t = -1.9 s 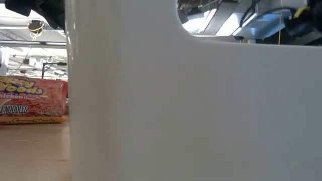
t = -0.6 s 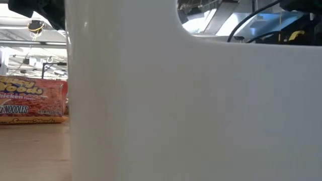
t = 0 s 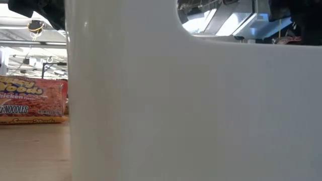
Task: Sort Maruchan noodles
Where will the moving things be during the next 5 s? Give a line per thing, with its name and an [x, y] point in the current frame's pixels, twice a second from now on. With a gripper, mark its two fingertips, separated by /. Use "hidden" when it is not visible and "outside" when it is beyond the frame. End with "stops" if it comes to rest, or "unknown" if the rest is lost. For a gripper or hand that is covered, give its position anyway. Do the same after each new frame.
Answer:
left gripper: [96, 58]/[111, 53] [96, 58]/[111, 53] [96, 58]/[111, 53] [96, 58]/[111, 53] [96, 57]/[112, 52] [116, 39]/[129, 42] [173, 26]/[164, 31] [239, 16]/[203, 19] [282, 8]/[228, 13] [291, 6]/[231, 13] [296, 23]/[244, 28]
right gripper: [284, 50]/[299, 53] [277, 75]/[292, 78] [277, 88]/[296, 91] [277, 101]/[301, 103] [293, 85]/[316, 87] outside outside outside outside outside outside

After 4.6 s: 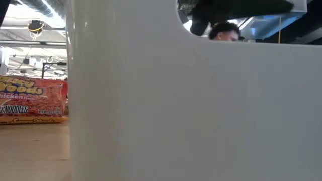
white plastic bin: [201, 96] [201, 95] [201, 95] [200, 95] [200, 95] [201, 81] [197, 70] [193, 67] [188, 68] [171, 85] [161, 96]
left gripper: [293, 6]/[231, 13] [296, 27]/[248, 32] [299, 48]/[264, 52] [302, 65]/[278, 67] [300, 63]/[285, 64] [304, 40]/[292, 40] outside outside outside [277, 43]/[262, 45] [280, 31]/[259, 35]

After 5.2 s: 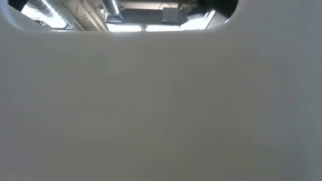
left gripper: [282, 23]/[257, 28] outside outside outside outside outside outside outside outside outside [91, 55]/[108, 48]

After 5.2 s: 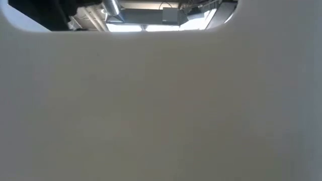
left gripper: [91, 55]/[108, 48] [35, 70]/[60, 68] [15, 75]/[40, 75] [15, 75]/[40, 75] [45, 83]/[70, 80] [80, 85]/[106, 83] [100, 85]/[124, 83] [112, 87]/[133, 85] [105, 88]/[121, 86] [96, 83]/[111, 81] [96, 80]/[111, 78]
right gripper: outside [221, 73]/[247, 73] [211, 85]/[236, 85] [211, 85]/[236, 85] [211, 85]/[236, 85] [206, 86]/[231, 86] [194, 88]/[217, 88] [183, 87]/[205, 87] [177, 85]/[196, 85] [173, 88]/[190, 88] [172, 96]/[188, 96]

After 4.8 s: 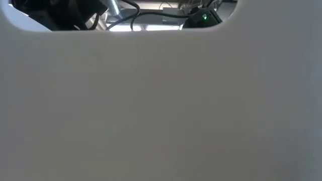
right gripper: [171, 93]/[189, 93] [173, 100]/[187, 100] [168, 100]/[181, 100] [161, 95]/[174, 95] [161, 92]/[174, 92] [161, 89]/[174, 89] [171, 74]/[186, 74] [184, 70]/[201, 70] [226, 68]/[245, 68] [269, 65]/[289, 65] [277, 65]/[297, 65]

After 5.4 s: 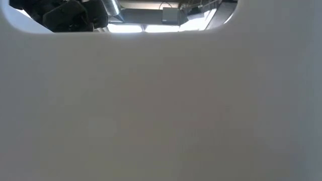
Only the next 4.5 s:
left gripper: [100, 76]/[112, 74] [100, 76]/[112, 74] [99, 76]/[112, 74] [98, 76]/[112, 74] [102, 78]/[117, 75] [110, 80]/[126, 78] [117, 82]/[134, 80] [125, 91]/[141, 89] [130, 97]/[145, 94] [132, 96]/[147, 93]
right gripper: [277, 65]/[297, 65] [277, 65]/[297, 65] [277, 65]/[297, 65] [277, 65]/[297, 65] [264, 69]/[284, 69] [242, 75]/[262, 75] [221, 82]/[241, 82] stops

